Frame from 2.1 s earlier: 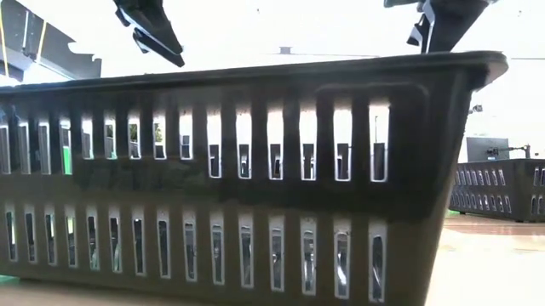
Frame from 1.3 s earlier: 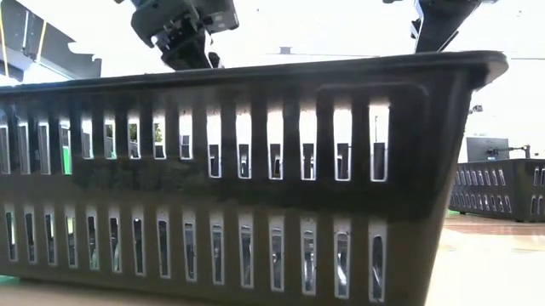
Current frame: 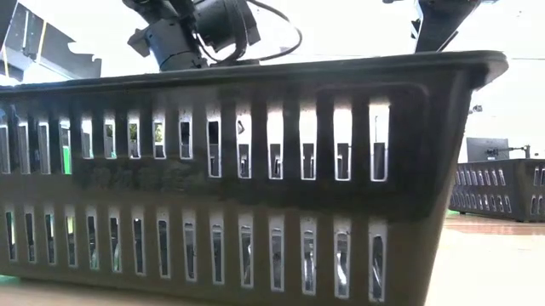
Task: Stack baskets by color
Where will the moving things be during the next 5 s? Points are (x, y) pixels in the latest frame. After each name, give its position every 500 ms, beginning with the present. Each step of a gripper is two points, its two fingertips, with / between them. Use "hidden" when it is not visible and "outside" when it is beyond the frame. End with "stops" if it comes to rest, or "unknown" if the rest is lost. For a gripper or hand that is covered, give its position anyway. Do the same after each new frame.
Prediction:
black slotted basket: (251, 204) (238, 131) (224, 58) (214, 0) (217, 0) (221, 0) (225, 22) (228, 78) (237, 143) (229, 82) (229, 112)
robot's left gripper: (242, 186)/(238, 186) (243, 172)/(242, 172) (237, 111)/(237, 111) (201, 13)/(201, 13) outside (215, 40)/(215, 40) (219, 74)/(219, 74) (228, 96)/(227, 96) (230, 103)/(218, 92) (226, 134)/(222, 131) (231, 126)/(228, 122)

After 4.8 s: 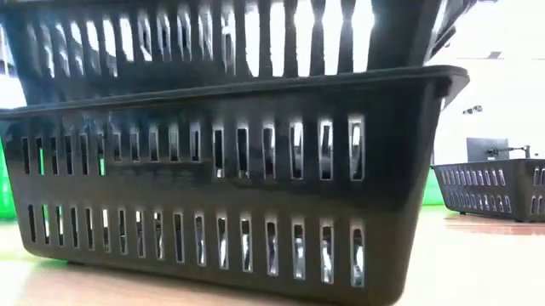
black slotted basket: (226, 81) (233, 158) stops
green slotted basket: (409, 182) (409, 182) (409, 182) (409, 182) (409, 182) (409, 182) (409, 182) (409, 182) (411, 177) (421, 163) hidden
robot's left gripper: (228, 124)/(227, 123) (239, 126)/(229, 116) (234, 80)/(220, 62) (202, 11)/outside outside outside outside outside outside outside outside
robot's right gripper: (407, 68)/(407, 74) (409, 68)/(409, 74) (420, 74)/(417, 79) (424, 87)/(419, 89) (426, 115)/(419, 114) (428, 151)/(417, 147) (427, 176)/(418, 170) (420, 180)/(417, 178) (417, 177)/(417, 177) (415, 156)/(415, 156) (382, 109)/(382, 109)

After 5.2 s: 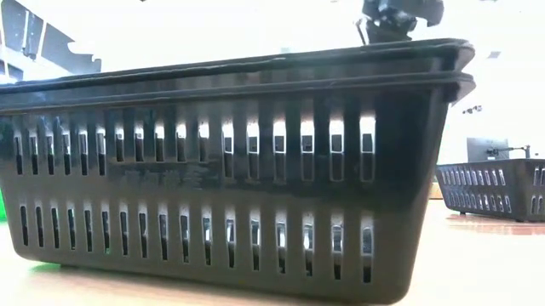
green slotted basket: hidden hidden hidden hidden hidden (290, 182) (277, 194) stops
robot's left gripper: (147, 1)/outside (146, 3)/outside (147, 3)/outside (147, 3)/outside (147, 3)/outside (147, 3)/outside (147, 3)/outside (150, 5)/outside (163, 3)/outside (201, 10)/outside (235, 46)/(235, 36)
robot's right gripper: (356, 87)/(356, 87) (332, 75)/(332, 75) (329, 63)/(329, 63) (326, 93)/(326, 93) (328, 141)/(328, 141) (311, 159)/(311, 159) (294, 163)/(293, 163) (297, 126)/(293, 127) (328, 71)/(324, 68) (325, 48)/(323, 44) (355, 18)/(354, 16)

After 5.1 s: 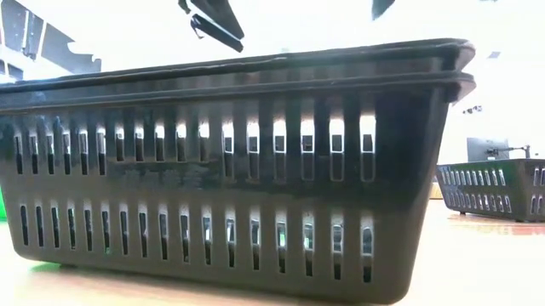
green slotted basket: (277, 194) (277, 194) (277, 194) (277, 194) (277, 194) (277, 194) hidden hidden (125, 31) (60, 45) (52, 91)
green slotted basket: hidden hidden hidden hidden hidden hidden hidden hidden (125, 43) (60, 57) (52, 101)
robot's left gripper: (244, 51)/(245, 41) (273, 93)/(277, 86) (282, 145)/(287, 144) (282, 154)/(289, 154) (284, 166)/(290, 166) (283, 182)/(286, 184) (278, 172)/(278, 172) (227, 100)/(227, 100) (151, 37)/(151, 37) (79, 89)/(79, 89) (45, 119)/(45, 119)
robot's right gripper: (369, 28)/(369, 26) (395, 56)/(397, 56) (401, 71)/(403, 70) (402, 71)/(403, 70) (401, 71)/(403, 70) (402, 71)/(403, 71) (400, 70)/(401, 70) (399, 69)/(401, 70) (397, 68)/(399, 69) stops

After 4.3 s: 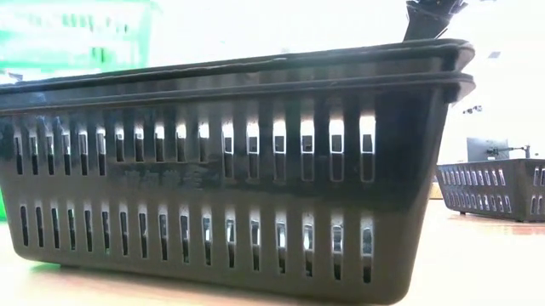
black slotted basket: (509, 190) (509, 190) (509, 190) (509, 190) (509, 190) (509, 190) (509, 189) (511, 185) (512, 181) (509, 155) (486, 91)
green slotted basket: (64, 27) (55, 73) (47, 118) (38, 163) stops
green slotted basket: (64, 39) (55, 83) (47, 127) (38, 171) stops
robot's left gripper: (110, 65)/(110, 65) (50, 108)/(50, 108) (42, 135)/(42, 135) (34, 135)/(28, 133) (29, 137)/outside (56, 105)/(31, 90) (74, 107)/(53, 95) (75, 107)/(55, 95) (77, 107)/(57, 96) (86, 107)/(68, 97) (103, 101)/(88, 92)
robot's right gripper: (396, 68)/(398, 69) (396, 68)/(398, 69) (395, 66)/(396, 68) (396, 66)/(397, 69) (418, 66)/(416, 73) (454, 75)/(446, 82) outside/(522, 126) outside outside (541, 170)/(541, 170) (470, 92)/(470, 92)

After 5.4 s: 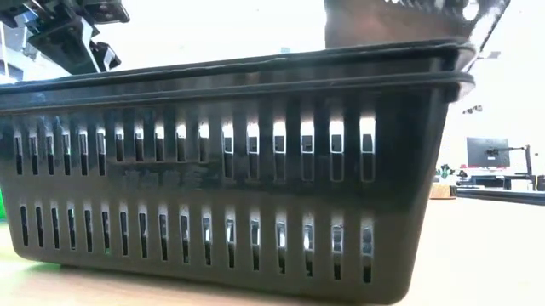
black slotted basket: (232, 187) (232, 187) (232, 187) (232, 187) (242, 187) (281, 186) (300, 188) (303, 187) stops
black slotted basket: (233, 158) (233, 158) (233, 158) (233, 158) (244, 160) (282, 168) (300, 173) (303, 173) stops
black slotted basket: (422, 9) (353, 0) (322, 0) (291, 0) (288, 15) (302, 47) (310, 78) (303, 106) (304, 129) (305, 151) (305, 160)
robot's left gripper: (115, 101)/(105, 95) (117, 102)/(110, 95) (115, 103)/(110, 95) (115, 103)/(111, 95) (115, 103)/(111, 95) (114, 103)/(110, 96) (114, 104)/(110, 96) (114, 104)/(110, 96) (110, 104)/(104, 95) (115, 104)/(104, 98) (133, 111)/(126, 108)
robot's right gripper: outside outside outside outside outside (298, 73)/(298, 73) (307, 95)/(307, 95) (310, 92)/(306, 103) (310, 80)/(305, 96) (284, 53)/(285, 56) (307, 78)/(307, 72)

